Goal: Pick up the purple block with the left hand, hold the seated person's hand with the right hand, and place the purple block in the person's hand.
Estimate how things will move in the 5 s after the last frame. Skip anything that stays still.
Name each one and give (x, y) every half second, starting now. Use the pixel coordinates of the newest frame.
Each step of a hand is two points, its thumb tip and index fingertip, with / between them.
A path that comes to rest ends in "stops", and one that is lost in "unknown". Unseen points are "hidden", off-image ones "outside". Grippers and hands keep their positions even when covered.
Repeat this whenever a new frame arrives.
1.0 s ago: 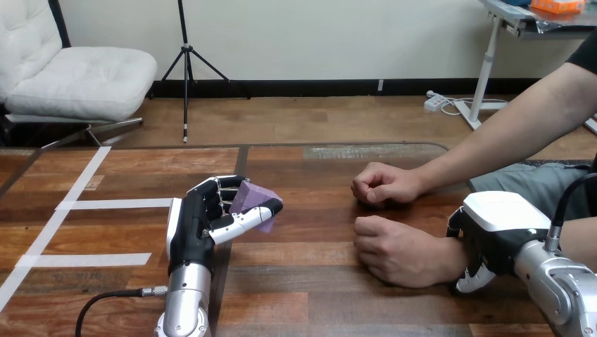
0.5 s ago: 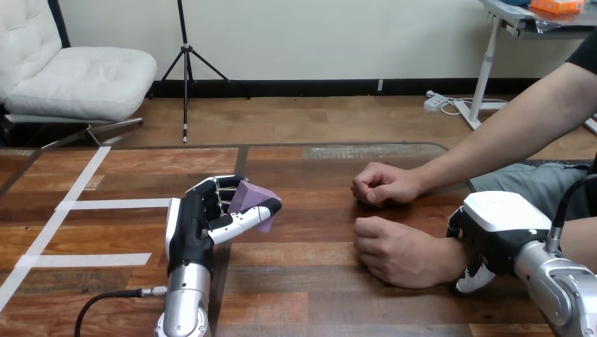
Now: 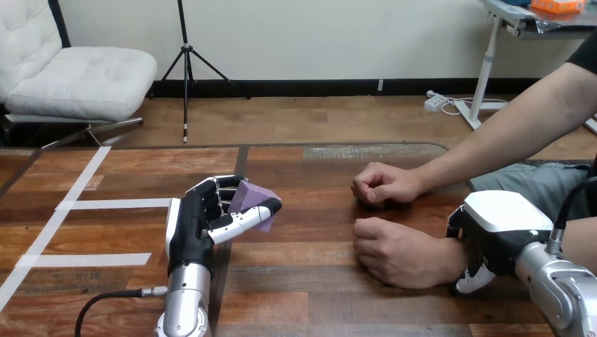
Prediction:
purple block: (255, 206) (258, 206) (261, 206) (264, 203) (267, 196) (272, 191) (282, 185) (292, 176) (303, 173) (309, 172) (313, 172)
left robot hand: (280, 203)/(245, 179) (283, 204)/(250, 180) (286, 204)/(254, 180) (290, 201)/(257, 177) (292, 194)/(259, 169) (299, 189)/(266, 164) (308, 183)/(275, 158) (319, 176)/(285, 149) (331, 174)/(297, 144) (337, 173)/(305, 144) (341, 173)/(308, 144)
right robot hand: (458, 288)/(449, 236) (456, 288)/(446, 236) (451, 285)/(443, 234) (443, 278)/(436, 227) (436, 269)/(431, 217) (433, 264)/(429, 212) (431, 262)/(426, 208) (428, 257)/(423, 203) (423, 248)/(419, 195) (418, 239)/(412, 185) (416, 234)/(409, 180)
human hand on the left: (358, 223)/(368, 236) (356, 223)/(365, 236) (350, 215)/(345, 232) (346, 196)/(317, 225) (338, 182)/(298, 224) (334, 177)/(291, 228) (333, 172)/(288, 227) (331, 165)/(286, 223) (333, 149)/(282, 211) (327, 141)/(285, 205) (321, 142)/(289, 202)

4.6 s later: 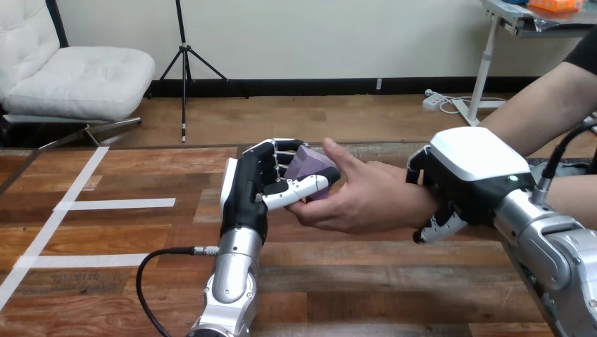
purple block: (311, 172) (313, 172) (316, 171) (317, 171) (317, 171) (319, 172) stops
left robot hand: (339, 173)/(306, 144) (341, 174)/(309, 144) (344, 174)/(311, 144) (345, 174)/(312, 144) (345, 174)/(313, 144) (347, 175)/(314, 145) (349, 177)/(317, 146) (356, 177)/(322, 140) (361, 175)/(322, 132) (361, 173)/(315, 128) (359, 173)/(312, 128)
right robot hand: (417, 237)/(410, 183) (415, 233)/(409, 180) (414, 228)/(407, 176) (413, 227)/(406, 175) (414, 228)/(405, 175) (415, 230)/(402, 173) (417, 232)/(396, 167) (417, 233)/(393, 161) stops
human hand on the left: (326, 141)/(286, 205) (320, 143)/(289, 201) (314, 145)/(292, 198) (313, 145)/(293, 197) (314, 145)/(294, 197) (315, 147)/(295, 197) (318, 149)/(293, 185) stops

